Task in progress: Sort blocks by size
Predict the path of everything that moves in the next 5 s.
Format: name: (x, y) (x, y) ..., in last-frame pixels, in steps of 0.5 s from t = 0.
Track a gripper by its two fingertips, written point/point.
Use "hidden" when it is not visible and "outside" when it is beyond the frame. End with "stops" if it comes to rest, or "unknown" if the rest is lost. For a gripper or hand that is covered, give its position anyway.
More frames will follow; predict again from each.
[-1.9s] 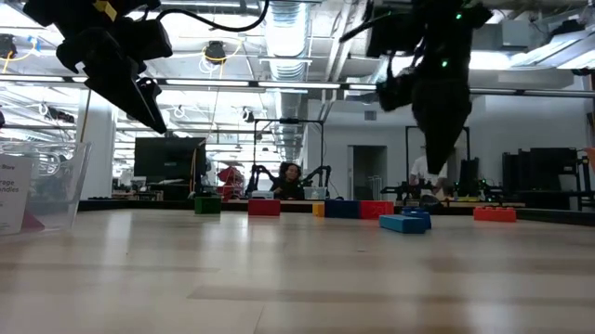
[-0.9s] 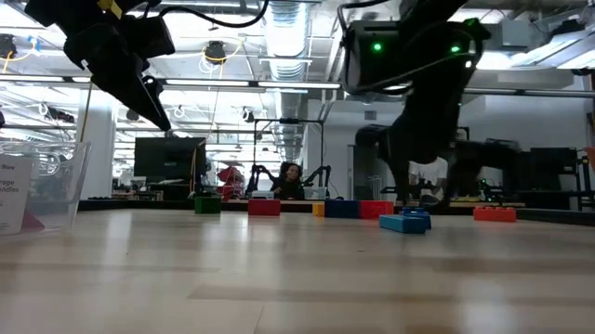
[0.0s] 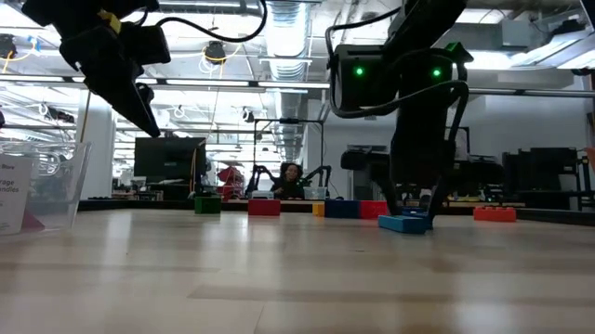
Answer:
small blue studded brick: (415, 219) (412, 204) (477, 166) (398, 106) (313, 70) (218, 72) hidden hidden hidden hidden hidden
robot's left gripper: (158, 134)/(150, 126) (158, 134)/(150, 126) (159, 134)/(150, 126) (175, 119)/(162, 111) (172, 85)/(145, 78) (175, 70)/(146, 64) (163, 60)/(152, 57) (144, 61)/(138, 56) (146, 71)/(139, 65) (171, 109)/(170, 109) (200, 166)/(207, 166)
robot's right gripper: (426, 228)/(391, 222) (433, 210)/(408, 205) (506, 168)/(479, 170) (493, 148)/(465, 151) (301, 61)/(294, 73) (217, 88)/(218, 101) outside/(159, 18) outside/(28, 23) (92, 71)/(105, 89) (284, 139)/(283, 144) (295, 129)/(299, 136)

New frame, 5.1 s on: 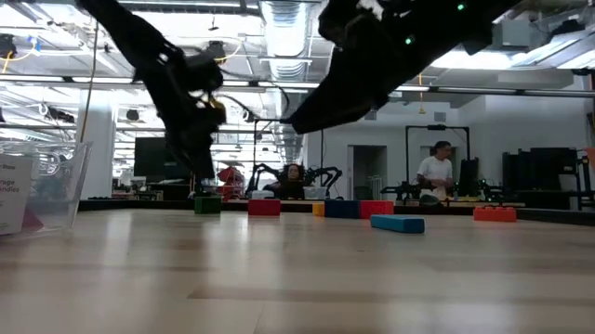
green block: (207, 205) (207, 205) (188, 175) hidden hidden hidden hidden hidden hidden hidden hidden
dark red block: (264, 207) (264, 207) (264, 207) (264, 207) (264, 207) (264, 207) (264, 207) (264, 207) (260, 181) (268, 143) (281, 125)
robot's left gripper: (203, 176)/(211, 177) (208, 208)/(215, 211) (199, 185)/(200, 185) (71, 101)/(59, 92) (23, 125)/outside (207, 141)/(197, 141) (261, 179)/(260, 183) (266, 208)/(266, 211) (260, 187)/(259, 187) (269, 144)/(264, 137) (282, 127)/(273, 118)
robot's right gripper: (292, 123)/(297, 132) (290, 109)/(294, 120) (295, 119)/(301, 129) (301, 131)/(309, 139) (300, 132)/(310, 140) (308, 141)/(318, 149) (309, 138)/(317, 147) (309, 136)/(316, 144) (319, 136)/(326, 139) (312, 110)/(312, 89) (308, 112)/(303, 87)

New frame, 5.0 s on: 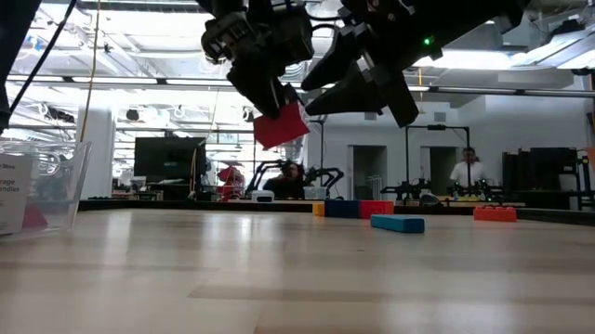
dark red block: (281, 125) (284, 122) (296, 116) (305, 109) (382, 98) (569, 72) hidden hidden hidden hidden hidden
robot's left gripper: (282, 127)/(273, 118) (285, 123)/(277, 115) (298, 117)/(291, 109) (307, 109)/(299, 97) (280, 102)/(268, 83) (244, 90)/(231, 78) (225, 108)/(212, 99) (228, 101)/(216, 92) (233, 101)/(227, 94) (217, 129)/(208, 123) (212, 130)/(201, 124)
robot's right gripper: (308, 112)/(303, 87) (312, 110)/(306, 83) (313, 114)/(307, 86) (312, 110)/(308, 94) (326, 102)/(322, 89) (573, 49)/(550, 67) outside outside (389, 168)/(403, 170) (370, 212)/(391, 212) (371, 209)/(392, 206)

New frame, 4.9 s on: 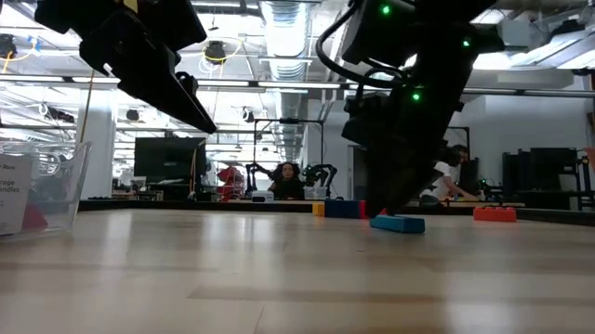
long teal block: (397, 224) (397, 224) (398, 224) (401, 200) (516, 138) hidden hidden hidden hidden hidden hidden
robot's left gripper: (213, 129)/(203, 123) (212, 131)/(202, 125) (211, 132)/(201, 126) (207, 135)/(197, 130) (206, 137)/(195, 132) (209, 134)/(199, 129) (210, 134)/(199, 129) (204, 139)/(193, 136) (208, 142)/(199, 140) (206, 144)/(196, 142) (201, 148)/(191, 147)
robot's right gripper: (370, 218)/(392, 216) (386, 211)/(409, 207) (384, 224)/(408, 221) (400, 231)/(410, 227) (541, 109)/(527, 123) outside outside/(593, 102) (510, 187)/(514, 180) (502, 199)/(514, 197) (486, 208)/(490, 201) (501, 221)/(502, 215)

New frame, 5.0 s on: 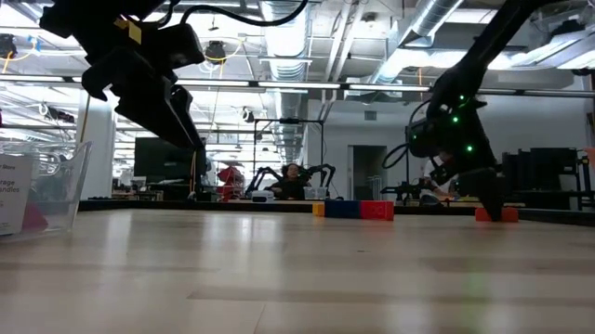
orange-red studded brick: (496, 214) (495, 192) (570, 128) hidden hidden hidden hidden hidden hidden hidden hidden
navy blue block: (342, 209) (342, 209) (342, 209) (342, 209) (342, 209) (342, 209) (342, 209) (343, 209) (344, 209) (347, 196) (444, 124)
robot's left gripper: (201, 148)/(191, 147) (192, 155)/(181, 156) (192, 155)/(182, 155) (188, 158)/(178, 158) (195, 149)/(185, 148) (192, 151)/(182, 150) (190, 152)/(179, 153) (171, 175)/(159, 178) (172, 160)/(161, 160) (169, 162)/(157, 162) (166, 164)/(155, 164)
robot's right gripper: (501, 221)/(502, 215) (501, 196)/(501, 196) (588, 131)/(579, 139) outside outside (416, 143)/(424, 147) (346, 186)/(353, 185) (337, 207)/(342, 202) (348, 209)/(351, 206) (352, 202)/(353, 200) (400, 136)/(399, 138)

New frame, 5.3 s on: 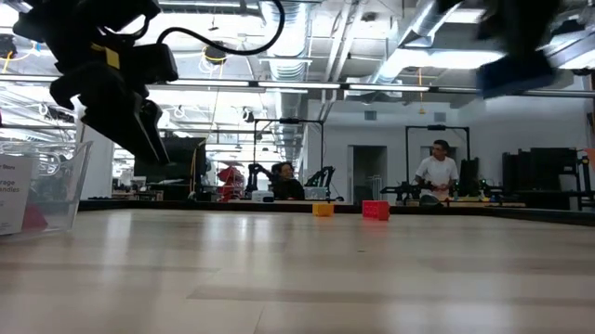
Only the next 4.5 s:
red studded brick: (376, 210) (376, 210) (376, 210) (376, 210) (376, 210) (377, 210) (377, 210) (467, 146) (557, 83) hidden
robot's right gripper: (522, 73)/(514, 81) outside outside (578, 81)/(570, 83) (398, 162)/(406, 160) (370, 185)/(386, 184) (369, 214)/(385, 210) (398, 214)/(402, 213) (556, 107)/(551, 111) outside

